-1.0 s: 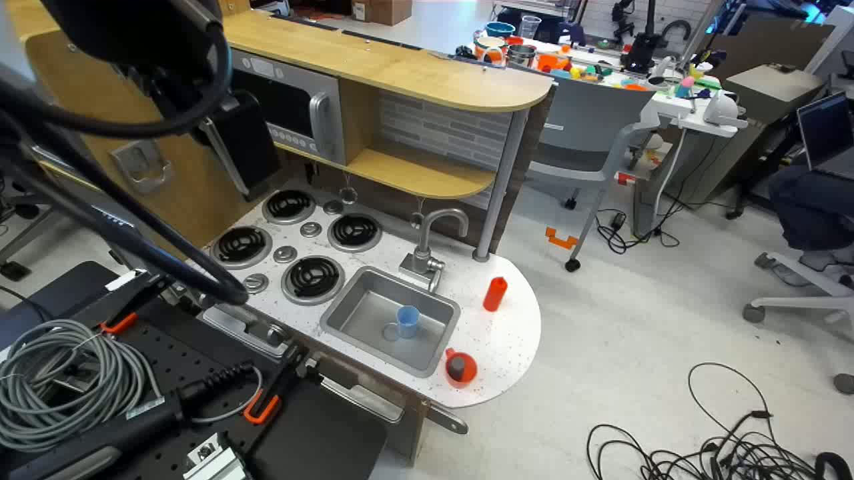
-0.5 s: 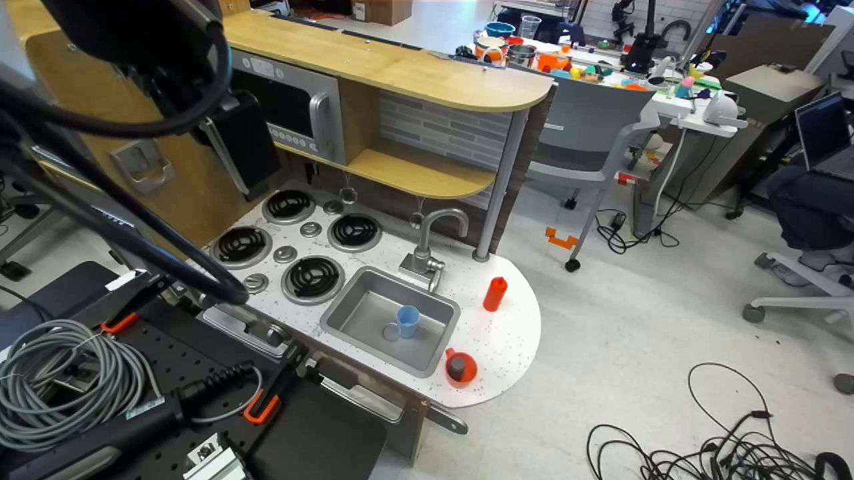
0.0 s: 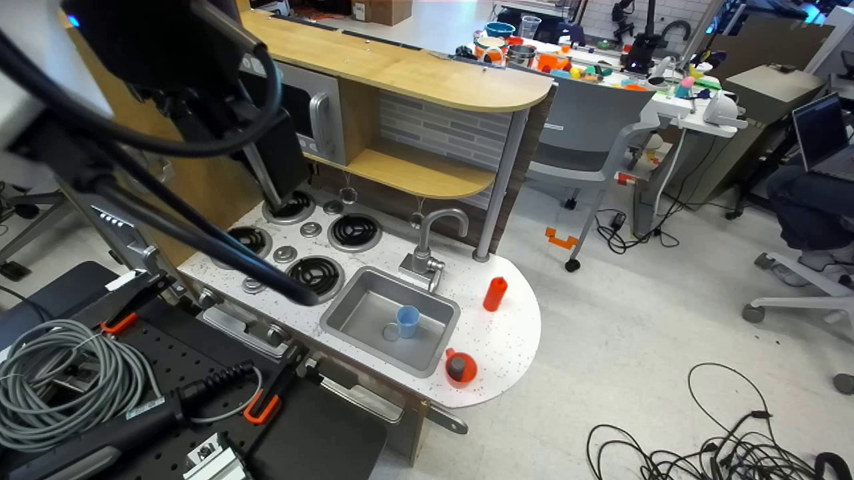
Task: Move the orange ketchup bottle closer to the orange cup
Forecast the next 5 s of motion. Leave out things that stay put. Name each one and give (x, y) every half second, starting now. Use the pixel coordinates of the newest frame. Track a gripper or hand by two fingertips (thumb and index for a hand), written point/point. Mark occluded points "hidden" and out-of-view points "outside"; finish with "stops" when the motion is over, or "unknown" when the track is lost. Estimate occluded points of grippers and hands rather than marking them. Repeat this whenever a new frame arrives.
human hand on the left: outside outside outside outside outside outside outside (563, 479)/(552, 464) (554, 473)/(538, 453) (543, 467)/(521, 445) (537, 468)/(516, 450)
human hand on the right: outside outside (847, 160)/(843, 165) outside outside outside (848, 163)/(843, 169) (842, 161)/(836, 167) (836, 161)/(828, 168) stops
gripper: (278, 202)/(207, 149) (394, 237)/(323, 203) (478, 257)/(411, 231) (520, 255)/(460, 234) (543, 267)/(488, 247) (536, 274)/(488, 252) (527, 284)/(483, 261) (526, 291)/(483, 270) (531, 293)/(489, 273) (529, 296)/(487, 278) (528, 299)/(488, 281)

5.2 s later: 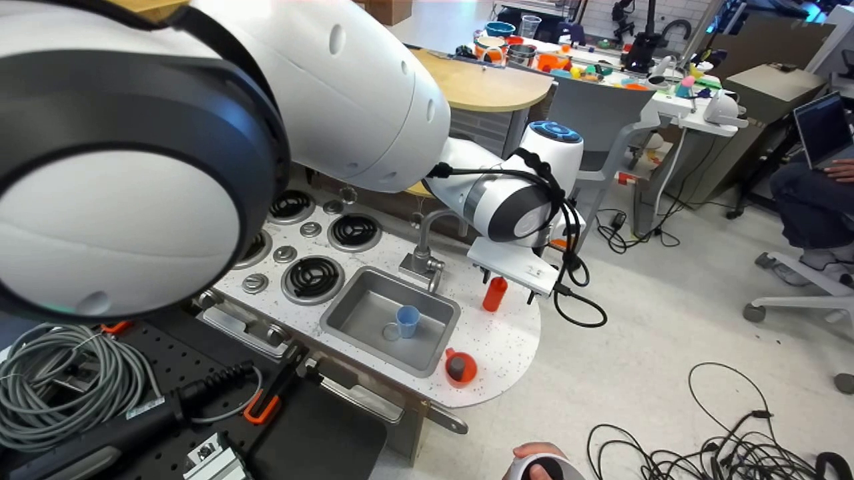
orange ketchup bottle: (495, 293) (503, 297) (522, 302) (532, 308) (508, 320) (505, 329) (503, 339) (498, 348) (493, 354) stops
gripper: (528, 300)/(488, 282) (515, 304)/(494, 294) (531, 307)/(513, 299) (553, 313)/(531, 304) (517, 325)/(496, 315) (526, 339)/(505, 329) (512, 349)/(493, 339) (508, 355)/(490, 344) (503, 360)/(485, 349) (518, 356)/(483, 334) (539, 328)/(492, 302)

